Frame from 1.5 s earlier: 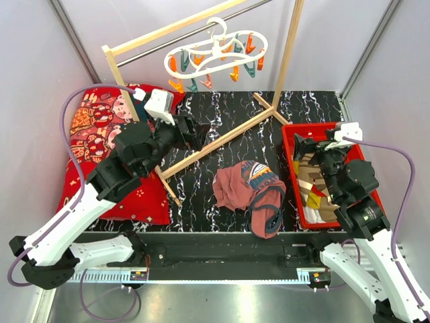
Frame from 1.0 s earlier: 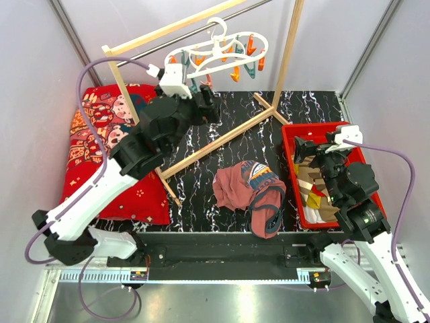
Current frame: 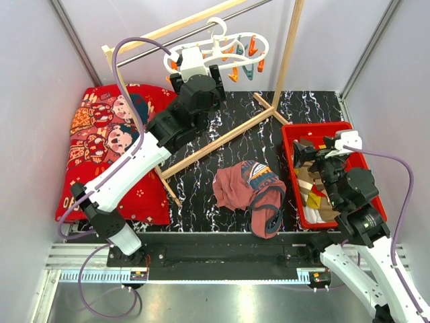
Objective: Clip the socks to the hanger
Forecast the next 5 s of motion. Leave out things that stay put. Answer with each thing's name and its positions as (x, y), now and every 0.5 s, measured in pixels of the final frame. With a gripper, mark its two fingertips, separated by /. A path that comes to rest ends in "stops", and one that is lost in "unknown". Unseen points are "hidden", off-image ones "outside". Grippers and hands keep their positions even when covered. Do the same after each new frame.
robot's left gripper: (192, 87)/(215, 82) (192, 82)/(213, 77) (199, 81)/(209, 79) (198, 79)/(200, 79) (201, 82)/(202, 82) (199, 81)/(200, 81) (199, 79)/(200, 79) (205, 80)/(205, 79) (207, 80)/(207, 80) (190, 74)/(203, 71) (192, 76)/(208, 73)
robot's right gripper: (295, 141)/(322, 137) (293, 144)/(320, 139) (290, 145)/(317, 139) (277, 148)/(301, 140) (242, 128)/(260, 118) (218, 100)/(232, 88) (210, 93)/(220, 81) (208, 90)/(216, 79) (207, 85)/(211, 80) stops

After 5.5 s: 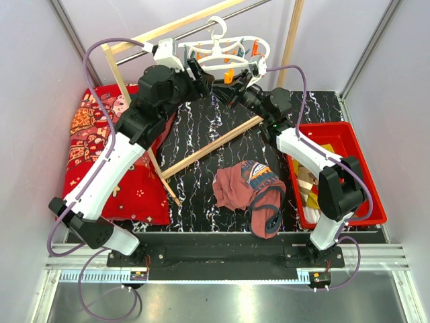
robot's left gripper: (193, 79)/(211, 76) (194, 76)/(212, 74) (197, 73)/(210, 71) (201, 71)/(207, 71) (197, 72)/(203, 72) (192, 74)/(198, 73) (191, 74)/(197, 74) (190, 75)/(196, 75) stops
robot's right gripper: (207, 85)/(210, 82) (207, 85)/(210, 82) (207, 85)/(210, 82) (208, 87)/(210, 84) (217, 105)/(229, 94) (251, 136)/(272, 132) (293, 136)/(316, 143) (308, 133)/(324, 139) (303, 145)/(310, 147) (307, 149)/(307, 149) (315, 138)/(315, 138)

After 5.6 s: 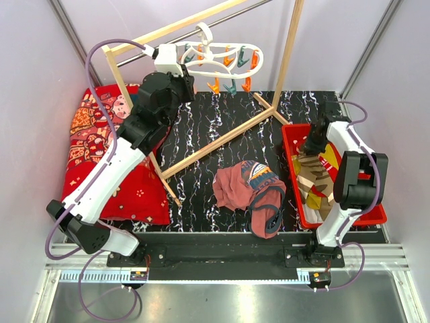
brown striped sock: (311, 172) (312, 168) (312, 164) (296, 158) (253, 151) (221, 143) (212, 136) (205, 130) stops
robot's right gripper: (306, 153)/(308, 154) (307, 155)/(307, 155) (311, 156)/(311, 156) (313, 120)/(313, 120) (249, 116)/(249, 116) (209, 119)/(209, 119) (203, 110)/(203, 110) (203, 106)/(203, 106) (202, 105)/(202, 105) stops

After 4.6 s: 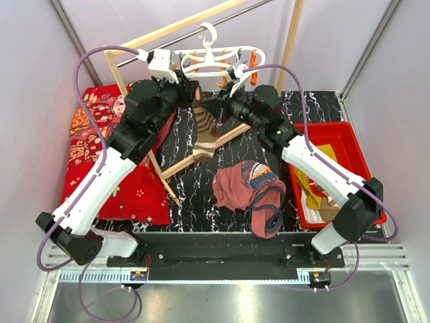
brown striped sock: (206, 131) (205, 130) (204, 129) (203, 122) (204, 121) (200, 111) (199, 118) (204, 125) (199, 125) (202, 123) (194, 118)
robot's left gripper: (192, 81)/(197, 81) (191, 81)/(197, 81) (188, 80)/(200, 82) (188, 81)/(201, 82) (189, 83)/(202, 85) (184, 83)/(197, 85) (192, 84)/(205, 86) (198, 82)/(210, 84) (207, 83)/(219, 85) (205, 82)/(215, 82) (208, 83)/(213, 83)
robot's right gripper: (201, 103)/(201, 103) (201, 102)/(201, 102) (199, 101)/(201, 100) (206, 112)/(217, 103) (217, 108)/(230, 99) (212, 98)/(225, 89) (212, 90)/(224, 82) (213, 89)/(217, 86) (214, 88)/(217, 86) (212, 90)/(215, 88) (208, 93)/(211, 90)

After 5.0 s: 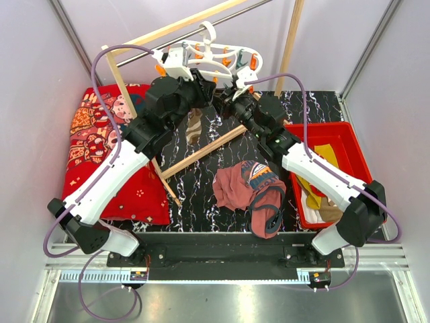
brown striped sock: (194, 118) (197, 116) (202, 115) (200, 119) (196, 124) (196, 124) (197, 122) (194, 124) (196, 120) (192, 123) (194, 118)
robot's left gripper: (208, 83)/(214, 83) (207, 81)/(210, 81) (209, 82)/(212, 82) (212, 81)/(214, 81) (214, 80)/(215, 80) (211, 80)/(216, 80) (200, 80)/(216, 80) (205, 82)/(225, 82) (207, 79)/(222, 78) (210, 79)/(221, 79) (212, 79)/(218, 79)
robot's right gripper: (208, 93)/(212, 90) (205, 101)/(213, 94) (212, 100)/(221, 92) (211, 100)/(218, 93) (212, 95)/(217, 89) (214, 93)/(215, 92) (214, 93)/(215, 92) (214, 93)/(215, 92) (214, 94)/(216, 93) (214, 95)/(215, 93) (215, 98)/(221, 93)

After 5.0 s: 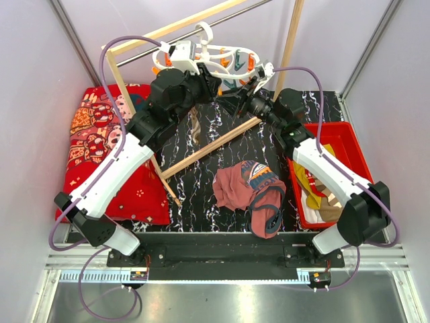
brown striped sock: (194, 118) (189, 122) (191, 118) (186, 123) (191, 118) (189, 119) stops
robot's left gripper: (212, 79)/(218, 79) (210, 80)/(216, 80) (209, 80)/(214, 80) (207, 80)/(213, 81) (207, 80)/(213, 80) (207, 80)/(213, 80) (206, 80)/(212, 81) stops
robot's right gripper: (215, 97)/(220, 93) (234, 120)/(249, 116) (293, 139)/(309, 143) (306, 149)/(315, 152) (301, 152)/(308, 154) (306, 151)/(306, 151) (303, 150)/(310, 153) (301, 148)/(312, 152) (301, 152)/(307, 154) (300, 159)/(302, 160) (304, 154)/(304, 154)

